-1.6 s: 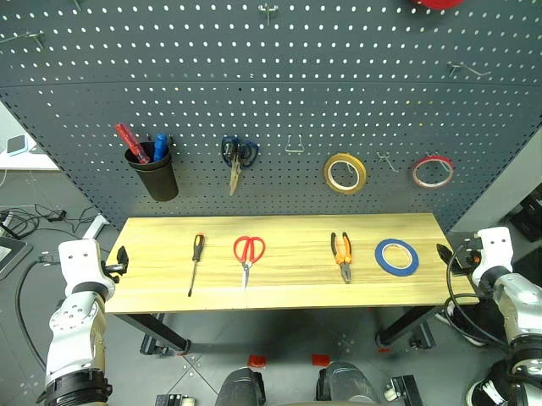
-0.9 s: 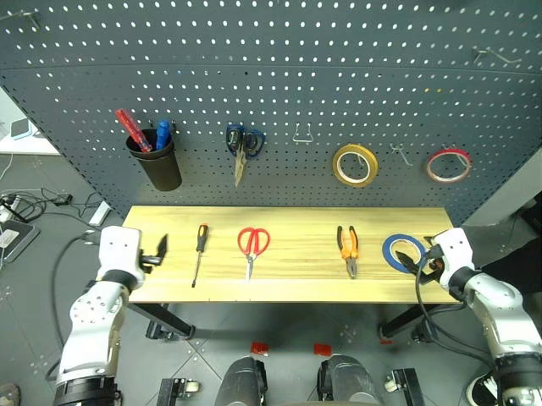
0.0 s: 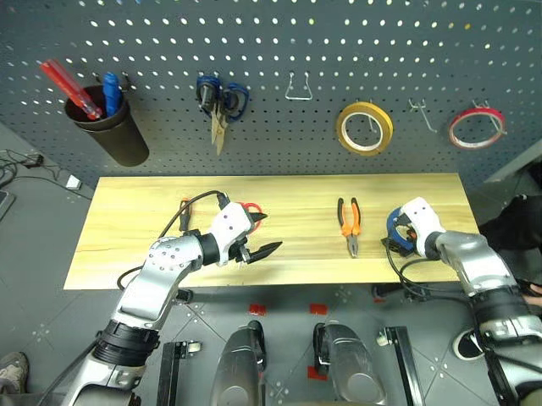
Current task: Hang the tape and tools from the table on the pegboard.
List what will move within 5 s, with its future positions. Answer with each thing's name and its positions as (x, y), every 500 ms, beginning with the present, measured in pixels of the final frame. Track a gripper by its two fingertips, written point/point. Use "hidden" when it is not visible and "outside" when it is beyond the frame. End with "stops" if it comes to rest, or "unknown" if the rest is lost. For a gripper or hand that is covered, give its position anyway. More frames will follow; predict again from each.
blue tape roll: (409, 228) (414, 219) (417, 203) (408, 161) (400, 119) (401, 123) (400, 122) (399, 121) (397, 121) (403, 122) (408, 122)
orange-handled pliers: (350, 226) (347, 224) (345, 223) (344, 222) (343, 222) (340, 221) (339, 221) (337, 218) (320, 175) (266, 25) (277, 38)
red-handled scissors: (244, 228) (239, 228) (235, 228) (235, 228) (235, 228) (233, 228) (233, 228) (233, 228) (232, 228) (235, 228) (237, 226)
black and orange screwdriver: (183, 231) (180, 232) (177, 233) (176, 233) (175, 233) (173, 234) (172, 234) (172, 234) (171, 235) (174, 233) hidden
left gripper: (283, 242)/(268, 216) (300, 237)/(285, 210) (316, 229)/(301, 200) (327, 206)/(309, 178) (337, 183)/(317, 156) (300, 209)/(284, 182) (267, 222)/(256, 195) (265, 221)/(252, 196) (258, 208)/(239, 187) (259, 158)/(230, 140) (263, 158)/(235, 141)
right gripper: (381, 240)/(403, 221) (392, 236)/(405, 225) (398, 226)/(406, 220) (383, 195)/(398, 179) (368, 163)/(390, 138) (344, 201)/(372, 186) (329, 226)/(354, 224) (332, 227)/(345, 226) (318, 192)/(330, 189) (264, 61)/(281, 57) (275, 72)/(290, 68)

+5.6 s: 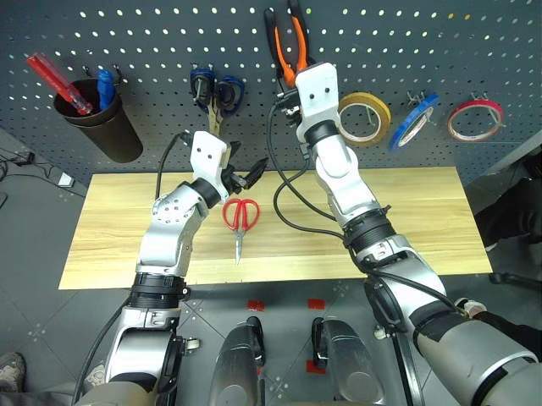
orange-handled pliers: (290, 52) (294, 58) (296, 64) (298, 68) (300, 69) (299, 69) (297, 68) (299, 67) (299, 68) (298, 70) (297, 73)
left gripper: (268, 157)/(240, 142) (261, 189)/(231, 178) (253, 224)/(220, 219) (249, 239)/(219, 237) (243, 235)/(223, 235) (237, 237)/(221, 236) (240, 241)/(218, 240) (249, 242)/(226, 240) (251, 241)/(231, 239) (247, 238)/(234, 237) (244, 236)/(237, 236)
right gripper: (287, 85)/(300, 81) (281, 144)/(297, 130) (270, 217)/(291, 191) (265, 256)/(285, 223) (272, 257)/(289, 224) (277, 257)/(294, 225) (283, 259)/(299, 227) (292, 262)/(307, 230) (297, 262)/(312, 230) (300, 258)/(315, 228) (302, 253)/(318, 226)

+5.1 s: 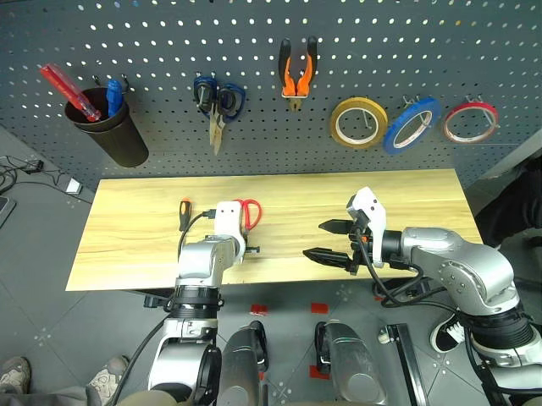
blue tape roll: (412, 125) (407, 123) (408, 123) (407, 124) (404, 123) (405, 123) (412, 114) (413, 111) (413, 115) (415, 128) (412, 137)
orange-handled pliers: (296, 74) (289, 70) (290, 69) (290, 69) (288, 69) (291, 69) (291, 55) (288, 51) (293, 55) (305, 70) (308, 81)
red-handled scissors: (244, 224) (236, 194) (216, 160) (210, 137) (205, 125) (206, 121) (199, 111) (193, 110) (196, 112) (214, 118) (222, 123)
black and orange screwdriver: (184, 230) (176, 233) hidden hidden hidden (176, 231) (171, 227) (165, 228) (157, 203) (75, 80) (65, 31)
left gripper: (243, 235)/(237, 235) (232, 209)/(226, 208) (210, 180)/(204, 179) (203, 159)/(197, 158) (219, 184)/(194, 179) (192, 217)/(147, 213) (180, 216)/(143, 214) (169, 221)/(157, 220) (163, 197)/(153, 196) (78, 70)/(65, 69) (67, 18)/(55, 17)
right gripper: (302, 252)/(318, 226) (282, 226)/(307, 190) (277, 209)/(307, 165) (277, 191)/(309, 146) (277, 197)/(307, 160) (255, 222)/(283, 192) (231, 224)/(259, 193) (232, 222)/(255, 182) (235, 232)/(253, 186) (230, 208)/(251, 164) (222, 185)/(248, 145)

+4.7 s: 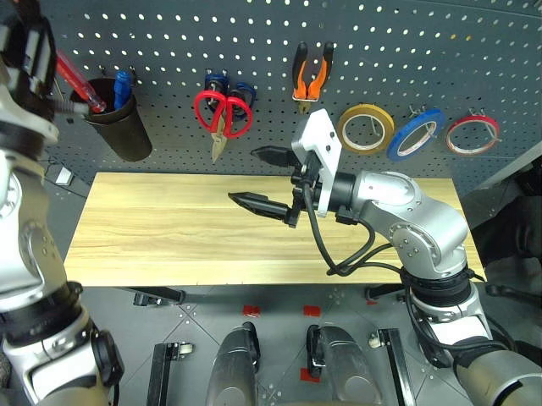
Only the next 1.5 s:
blue tape roll: (416, 134) (409, 138) (405, 140) (397, 148)
orange-handled pliers: (310, 78) (307, 84) (307, 87) (302, 100)
red-handled scissors: (222, 121) (222, 125) (226, 126) (229, 134)
black and orange screwdriver: (34, 21) (86, 38) (130, 100) (142, 111)
left gripper: (36, 10)/(21, 8) (88, 23)/(77, 22) (109, 52)/(41, 44) (168, 157)/(108, 156)
right gripper: (228, 195)/(251, 152) (218, 178)/(246, 140) (215, 146)/(253, 115) (253, 187)/(279, 155)

